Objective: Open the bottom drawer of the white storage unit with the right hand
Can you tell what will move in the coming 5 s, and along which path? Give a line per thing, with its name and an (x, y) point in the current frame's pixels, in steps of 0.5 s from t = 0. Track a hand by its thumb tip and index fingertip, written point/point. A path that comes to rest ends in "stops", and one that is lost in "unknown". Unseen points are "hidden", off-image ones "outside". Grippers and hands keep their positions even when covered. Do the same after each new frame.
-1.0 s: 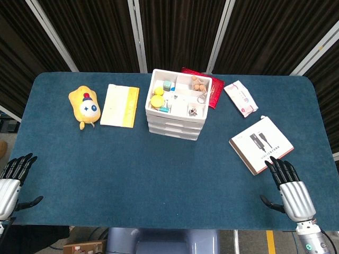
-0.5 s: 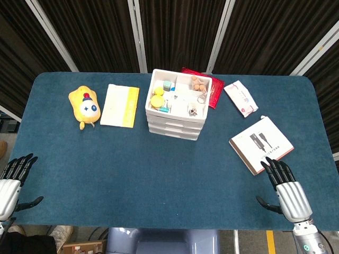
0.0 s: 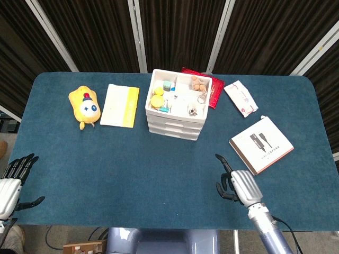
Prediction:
translucent bottom drawer: (175, 122) (175, 122) (175, 122) (175, 122) (175, 122) (175, 122) (175, 122) (176, 121) (175, 121) (173, 126) (172, 129)
right robot hand: (217, 183)/(216, 155) (176, 172)/(168, 160) (160, 164)/(160, 147) (157, 153)/(159, 140) (164, 143)/(162, 134) (169, 144)/(170, 134) (167, 144)/(170, 134) (168, 141)/(167, 131) (167, 141)/(165, 132) (166, 149)/(166, 140) (165, 156)/(163, 144)

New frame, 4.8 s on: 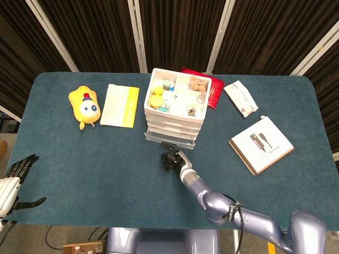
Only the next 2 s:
translucent bottom drawer: (172, 129) (172, 129) (172, 129) (171, 131) (168, 140)
right robot hand: (165, 153)/(162, 143) (165, 160)/(166, 146) (176, 156)/(174, 144) (186, 154)/(180, 145) (185, 160)/(176, 154)

